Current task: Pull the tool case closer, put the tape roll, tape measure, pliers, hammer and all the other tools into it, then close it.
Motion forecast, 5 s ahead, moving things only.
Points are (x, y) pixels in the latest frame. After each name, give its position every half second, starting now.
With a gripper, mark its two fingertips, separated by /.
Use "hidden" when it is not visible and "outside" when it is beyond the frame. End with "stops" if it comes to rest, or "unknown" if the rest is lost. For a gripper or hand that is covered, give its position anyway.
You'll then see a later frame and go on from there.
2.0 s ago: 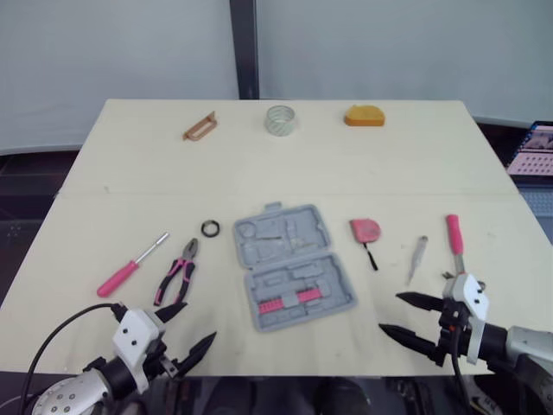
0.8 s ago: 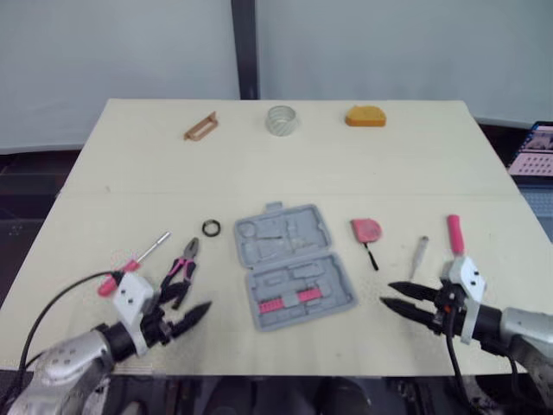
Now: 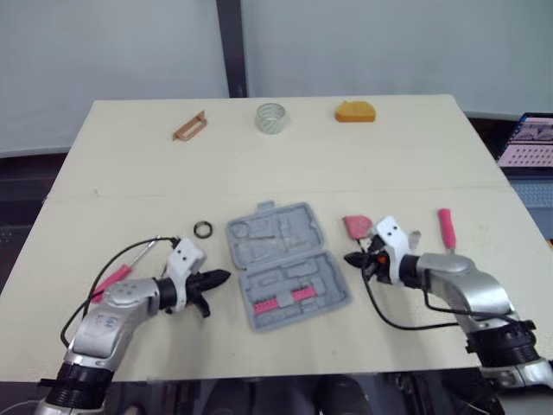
grey plastic tool case: (288, 266) (286, 266) (283, 267) (283, 271) (287, 282) (290, 301) (294, 320) (295, 325) (294, 329) stops
left gripper: (230, 271)/(232, 274) (239, 268)/(240, 271) (241, 272)/(242, 275) (241, 273)/(241, 276) (243, 281)/(243, 283) (246, 295)/(246, 298) (248, 309)/(248, 312) (248, 316)/(248, 317) (247, 319)/(247, 320) (242, 318)/(242, 320) (213, 309)/(214, 314)
right gripper: (343, 256)/(343, 259) (333, 252)/(333, 253) (322, 246)/(322, 249) (319, 251)/(319, 253) (323, 266)/(323, 268) (331, 287)/(331, 289) (338, 308)/(338, 310) (339, 315)/(339, 317) (339, 318)/(339, 320) (343, 317)/(343, 319) (366, 309)/(366, 313)

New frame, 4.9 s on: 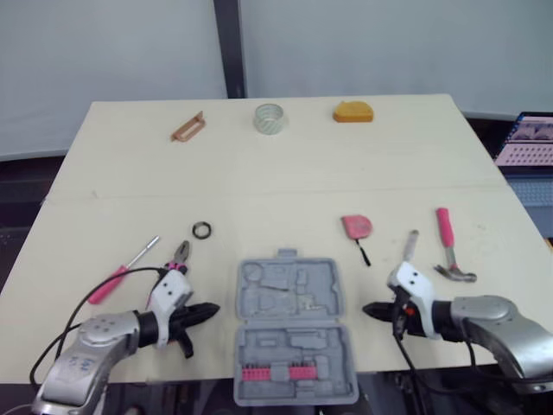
black tape roll: (201, 230) (203, 230) (204, 230) (203, 230) (200, 230) (200, 230) (200, 230) (200, 230) (200, 231) (198, 230) (222, 251)
left gripper: (219, 306)/(219, 309) (188, 320)/(194, 334) (161, 330)/(173, 358) (152, 320)/(171, 360) (157, 276)/(174, 312) (174, 253)/(190, 284) (190, 229)/(207, 256) (200, 226)/(213, 253) (203, 231)/(207, 242) (201, 231)/(203, 238) (224, 253)/(225, 261)
right gripper: (362, 308)/(362, 310) (383, 314)/(380, 325) (400, 316)/(393, 339) (395, 300)/(382, 343) (374, 277)/(360, 321) (376, 272)/(361, 315) (377, 267)/(362, 309) (380, 269)/(364, 310) (382, 272)/(366, 312) (388, 273)/(371, 313) (387, 277)/(370, 318)

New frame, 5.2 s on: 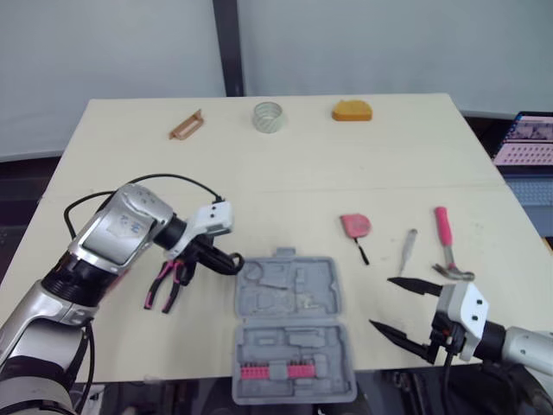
black tape roll: (234, 262) (252, 261) (251, 265) (249, 265) (250, 267) stops
left gripper: (235, 264)/(236, 272) (253, 262)/(253, 271) (254, 267)/(253, 275) (252, 267)/(251, 275) (252, 269)/(251, 278) (259, 255)/(262, 272) (264, 251)/(266, 270) (259, 255)/(262, 275) (257, 259)/(261, 275) (258, 266)/(258, 270) (257, 263)/(261, 275)

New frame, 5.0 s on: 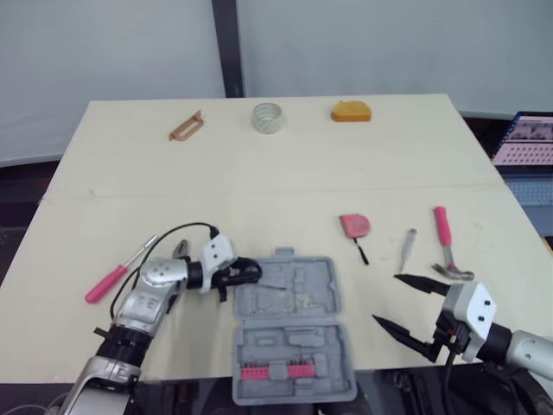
pink tape measure: (355, 227) (355, 227) (355, 227) (354, 227) (352, 228) (354, 228) (351, 227) (351, 227) (351, 227) (347, 227) (351, 239)
left gripper: (257, 263)/(261, 275) (257, 261)/(261, 274) (255, 263)/(259, 277) (246, 267)/(250, 280) (202, 288)/(210, 306) (170, 326)/(192, 364) (209, 278)/(227, 323) (222, 280)/(237, 326) (218, 276)/(234, 320) (214, 275)/(232, 316) (210, 281)/(227, 322)
right gripper: (393, 276)/(372, 315) (394, 276)/(372, 315) (392, 277)/(372, 317) (388, 276)/(370, 317) (378, 283)/(362, 322) (382, 295)/(365, 332) (398, 265)/(372, 292) (397, 248)/(365, 259) (364, 240)/(340, 248) (351, 240)/(340, 244) (356, 253)/(353, 254)

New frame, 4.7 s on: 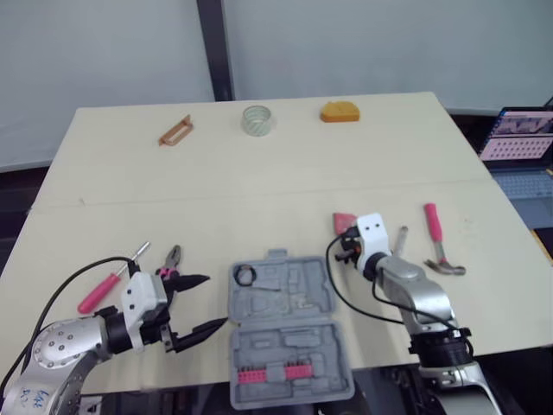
pink tape measure: (347, 227) (353, 247) (365, 291) (367, 310) (367, 314) stops
left gripper: (211, 278)/(228, 317) (210, 283)/(226, 325) (216, 291)/(228, 335) (219, 296)/(229, 341) (218, 298)/(228, 343) (220, 300)/(228, 346) (225, 303)/(231, 352) (232, 303)/(238, 356) (239, 302)/(245, 358) (240, 310)/(247, 371) (246, 307)/(256, 370)
right gripper: (347, 241)/(344, 242) (362, 261)/(359, 262) (371, 308)/(368, 310) (372, 328)/(369, 330) (374, 330)/(359, 340) (381, 328)/(358, 348) (394, 322)/(375, 353) (390, 310)/(380, 349) (373, 296)/(376, 339) (368, 293)/(370, 334) (365, 294)/(368, 334)

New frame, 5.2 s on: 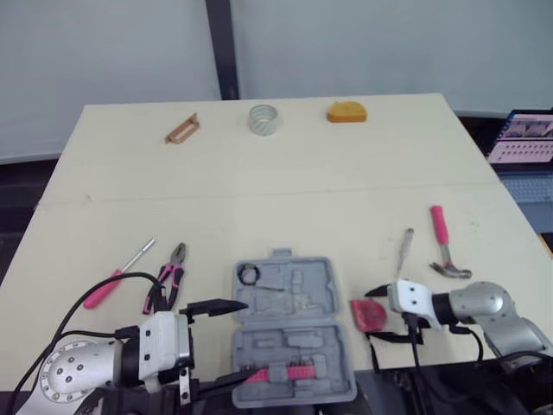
pink tape measure: (369, 316) (368, 295) (346, 279) (326, 274) (315, 274) (312, 272) stops
left gripper: (249, 306)/(259, 369) (219, 297)/(230, 348) (208, 289)/(220, 335) (208, 288)/(220, 333) (207, 292)/(219, 337) (206, 295)/(218, 340) (207, 296)/(219, 342) (207, 297)/(219, 343) (207, 297)/(219, 343) (209, 293)/(221, 338) (210, 292)/(221, 336)
right gripper: (364, 295)/(367, 334) (364, 277)/(367, 312) (346, 264)/(347, 294) (328, 259)/(327, 288) (316, 259)/(316, 286) (313, 257)/(313, 285) (310, 257)/(310, 285) (310, 257)/(310, 287) (321, 253)/(318, 282) (316, 255)/(313, 273) (308, 255)/(306, 269)

